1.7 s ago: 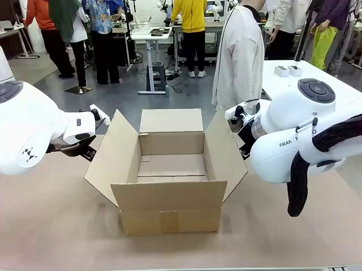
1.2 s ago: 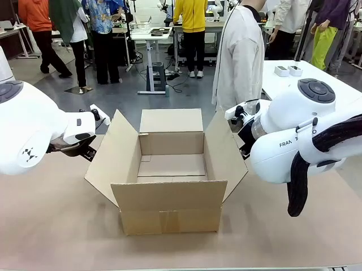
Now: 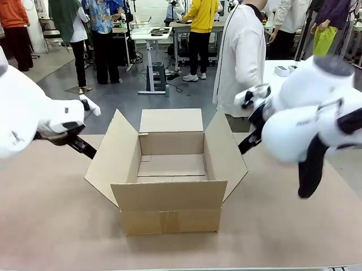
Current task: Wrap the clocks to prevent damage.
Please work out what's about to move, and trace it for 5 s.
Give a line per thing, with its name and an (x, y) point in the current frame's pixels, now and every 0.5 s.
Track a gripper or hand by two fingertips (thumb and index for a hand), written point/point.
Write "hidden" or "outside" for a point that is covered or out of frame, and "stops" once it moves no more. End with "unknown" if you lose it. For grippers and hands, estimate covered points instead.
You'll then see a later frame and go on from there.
small white clock: (282, 71) (282, 71) hidden hidden hidden (307, 89) (307, 89) (307, 89) hidden (307, 89) hidden
small white clock: (295, 71) hidden hidden hidden hidden (321, 89) (321, 89) hidden (321, 89) stops
clear bubble wrap: hidden (314, 92) (314, 92) (314, 92) (314, 92) (314, 92) (315, 90) (322, 81) (314, 89) stops
hand on the left: outside outside outside outside (335, 89)/(339, 91) (346, 94)/(344, 100) (359, 103)/(361, 108) outside (332, 103)/(330, 110) (300, 106)/(296, 112) outside
hand on the right: outside outside outside outside outside outside outside (325, 67)/(330, 63) (297, 76)/(302, 74) (274, 76)/(278, 74) (281, 70)/(286, 67)
robot's left gripper: (98, 159)/(80, 147) (65, 122)/(52, 108) (54, 109)/(41, 94) (43, 90)/(39, 82) (4, 87)/(17, 83) outside outside/(1, 93) outside outside outside (46, 70)/(46, 70)
robot's right gripper: (259, 139)/(240, 152) (287, 105)/(268, 122) (298, 99)/(277, 120) (297, 88)/(287, 101) (304, 88)/(311, 95) (320, 81)/(328, 90) (314, 91)/(314, 94) (314, 98)/(314, 98) (313, 103)/(313, 103) (308, 103)/(308, 103) (263, 110)/(263, 111)

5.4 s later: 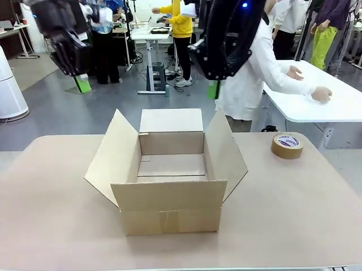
clear bubble wrap: (314, 90) (313, 84) (312, 77) (312, 88) (313, 88) (314, 88) hidden hidden hidden hidden hidden
hand on the left: (329, 94)/(329, 100) (322, 83)/(327, 86) (322, 84)/(328, 85) (322, 86)/(327, 91) (323, 88)/(327, 93) (318, 77)/(326, 77) outside outside outside outside outside
hand on the right: (299, 78)/(304, 77) (289, 76)/(293, 74) (305, 76)/(309, 66) (307, 81)/(313, 80) (312, 86)/(318, 84) outside outside outside outside outside outside
robot's left gripper: (84, 90)/(84, 90) (98, 101)/(98, 101) (98, 103)/(98, 103) (116, 113)/(116, 113) (116, 134)/(116, 134) (114, 145)/(114, 145) (108, 156)/(108, 156) (114, 164)/(114, 165) stops
robot's right gripper: (215, 98)/(215, 98) (202, 99)/(201, 99) (201, 97)/(201, 97) (206, 111)/(205, 111) (213, 129)/(212, 129) (233, 142)/(232, 142) (242, 158)/(242, 158) (237, 170)/(237, 170) stops

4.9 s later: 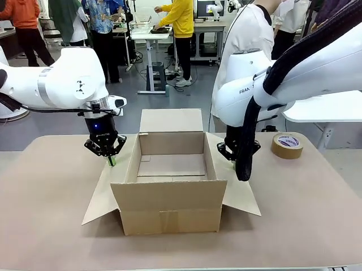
clear bubble wrap: hidden hidden hidden hidden (225, 102) (192, 88) (177, 92) (175, 119) (174, 150) (174, 168) (174, 168)
hand on the left: outside outside outside outside (214, 90)/(209, 98) (176, 79)/(173, 87) (160, 80)/(155, 88) (151, 86)/(147, 94) (142, 93)/(141, 101) (136, 97)/(137, 104) outside
hand on the right: outside outside outside outside outside (201, 80)/(200, 90) (194, 81)/(196, 92) (198, 87)/(199, 97) (205, 94)/(205, 102) (209, 98)/(208, 104) outside

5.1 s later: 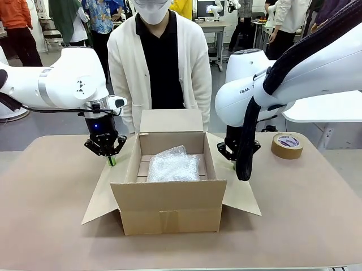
hand on the left: outside outside (139, 124)/(139, 131) (142, 109)/(140, 115) (148, 105)/(139, 112) (151, 151)/(132, 164) (162, 153)/(144, 173) (163, 157)/(145, 174) (163, 161)/(146, 176) stops
hand on the right: outside outside outside (197, 117)/(199, 124) (176, 127)/(183, 131) (174, 133)/(184, 144) (175, 134)/(184, 145) outside outside outside outside
robot's left gripper: (113, 164)/(113, 164) (84, 138)/(84, 138) (46, 128)/(46, 127) (60, 136)/(60, 136) (62, 137)/(62, 137) (61, 137)/(61, 137) (61, 137)/(61, 137) (61, 137)/(61, 137) (61, 137)/(61, 137) (62, 158)/(62, 158) (60, 158)/(60, 158)
robot's right gripper: (236, 167)/(236, 167) (264, 124)/(264, 125) (300, 124)/(300, 124) (311, 136)/(311, 137) stops

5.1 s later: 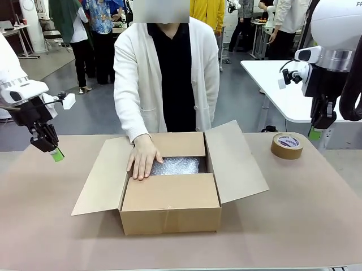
brown cardboard box: (171, 181) (171, 181) (171, 181) (171, 181) (167, 181) (161, 182) (156, 182) stops
hand on the left: (163, 163)/(147, 177) (162, 164)/(147, 177) (162, 164)/(147, 177) (162, 164)/(147, 177) (162, 164)/(147, 177) (162, 164)/(147, 178) (162, 164)/(147, 178) (162, 165)/(147, 178) (162, 157)/(149, 168) (155, 139)/(148, 146) (144, 131)/(141, 136)
robot's right gripper: (313, 138)/(313, 138) (291, 144)/(291, 144) (277, 166)/(277, 166) (253, 160)/(253, 160) (242, 150)/(242, 150) (218, 153)/(218, 153) (206, 160)/(206, 160) (205, 165)/(205, 165) stops

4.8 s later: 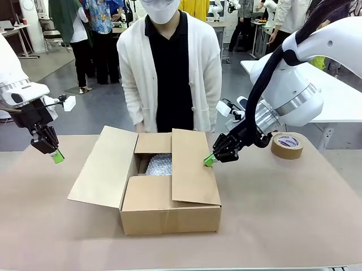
brown cardboard box: (154, 181) (154, 181) (154, 181) (154, 181) (154, 181) (154, 181) (156, 180) (170, 183) stops
robot's left gripper: (60, 162)/(60, 162) (60, 162)/(60, 162) (60, 162)/(60, 162) (67, 162)/(67, 162) (72, 175)/(72, 175) (100, 166)/(100, 166) (114, 158)/(114, 158) (130, 148)/(130, 148) (139, 160)/(139, 160) stops

